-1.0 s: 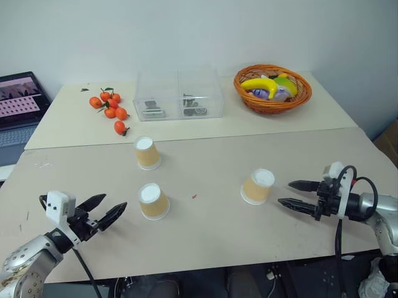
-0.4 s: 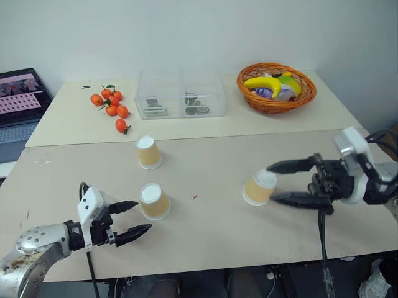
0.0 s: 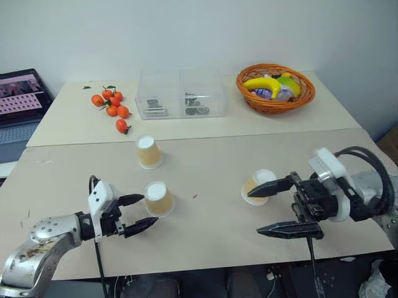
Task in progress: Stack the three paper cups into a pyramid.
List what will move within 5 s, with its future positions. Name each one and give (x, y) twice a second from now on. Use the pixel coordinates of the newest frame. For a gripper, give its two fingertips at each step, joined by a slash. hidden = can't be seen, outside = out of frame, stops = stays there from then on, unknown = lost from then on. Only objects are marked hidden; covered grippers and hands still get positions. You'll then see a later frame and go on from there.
tan paper cup: (159, 199) (160, 198) (167, 186) (205, 186) stops
tan paper cup: (148, 153) (148, 153) (151, 151) (149, 152) (149, 152) (149, 152) (149, 152) (149, 152) (150, 152) (156, 154) (165, 161)
left gripper: (145, 196)/(159, 218) (150, 181)/(166, 200) (159, 173)/(176, 186) (200, 170)/(213, 188) (199, 160)/(212, 179) (158, 139)/(177, 151) (129, 155)/(150, 161) (133, 153)/(154, 159) (140, 135)/(160, 141) (149, 135)/(167, 143) (160, 143)/(178, 154)
right gripper: (247, 195)/(256, 230) (248, 194)/(256, 227) (247, 190)/(254, 223) (245, 189)/(249, 222) (250, 183)/(252, 213) (273, 159)/(267, 185) (272, 153)/(265, 178) (270, 155)/(262, 180) (268, 155)/(260, 180) (269, 153)/(261, 178) (269, 151)/(261, 176)

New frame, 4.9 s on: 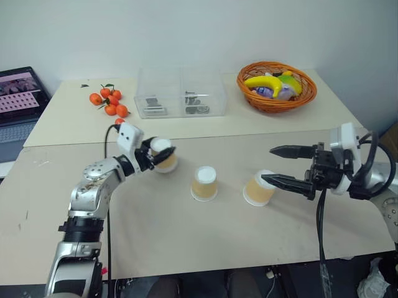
tan paper cup: (164, 155) (170, 184) (179, 182) (178, 182) (177, 183) (177, 183) (176, 183) (175, 183) (172, 183) stops
tan paper cup: (259, 188) (259, 188) (259, 188) (259, 188) (259, 188) (254, 185) (251, 184) (247, 181) (238, 138) (203, 135) (189, 154)
left gripper: (157, 137)/(176, 147) (171, 165)/(184, 181) (183, 163)/(193, 181) (170, 138)/(185, 157) (174, 184)/(181, 217) (181, 182)/(188, 217) (181, 176)/(190, 209) (155, 174)/(168, 201) (141, 180)/(156, 203) (139, 177)/(156, 200) (145, 176)/(162, 198)
right gripper: (269, 151)/(261, 176) (270, 153)/(261, 177) (274, 151)/(264, 176) (280, 152)/(270, 175) (289, 170)/(278, 190) (280, 169)/(268, 188) (267, 167)/(256, 185) (256, 166)/(244, 182) (248, 121)/(234, 143) (212, 112)/(202, 140) (192, 130)/(187, 158)

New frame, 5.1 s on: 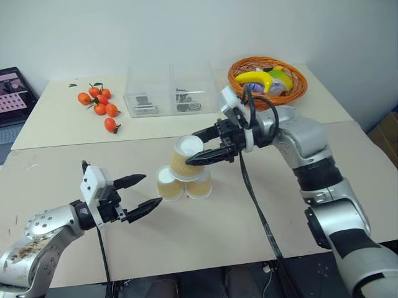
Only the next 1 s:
right gripper: (190, 135)/(185, 162) (182, 137)/(178, 163) (180, 141)/(179, 168)

